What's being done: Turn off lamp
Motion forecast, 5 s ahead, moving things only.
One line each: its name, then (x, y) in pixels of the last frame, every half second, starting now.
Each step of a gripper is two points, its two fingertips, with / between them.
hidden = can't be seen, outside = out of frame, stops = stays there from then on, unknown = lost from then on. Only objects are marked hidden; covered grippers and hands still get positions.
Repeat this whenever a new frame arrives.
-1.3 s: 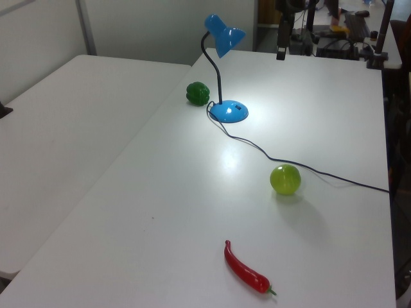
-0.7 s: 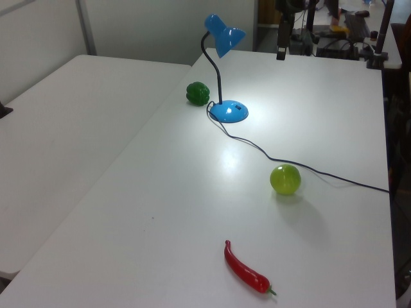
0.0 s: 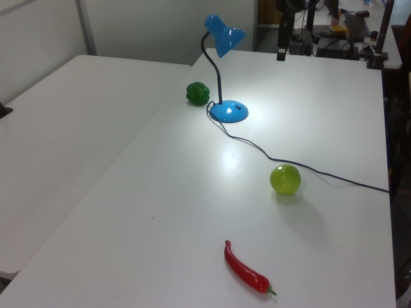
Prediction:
gripper: (284, 50)/(281, 60) (282, 56)/(282, 58) (282, 57)/(282, 57) (285, 55)/(285, 55) (288, 62)/(288, 62) (275, 76)/(275, 77) (261, 89)/(261, 89) (250, 93)/(250, 93) (244, 100)/(244, 101) (242, 103)/(242, 104) (240, 107)/(240, 107)

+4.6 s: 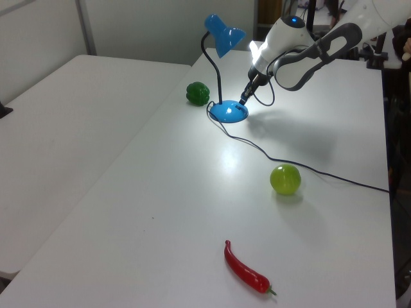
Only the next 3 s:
gripper: (242, 104)/(242, 104) (240, 107)/(240, 107) (239, 107)/(239, 107) (240, 109)/(239, 109) (254, 109)/(254, 109) (280, 94)/(277, 98) (304, 50)/(291, 60)

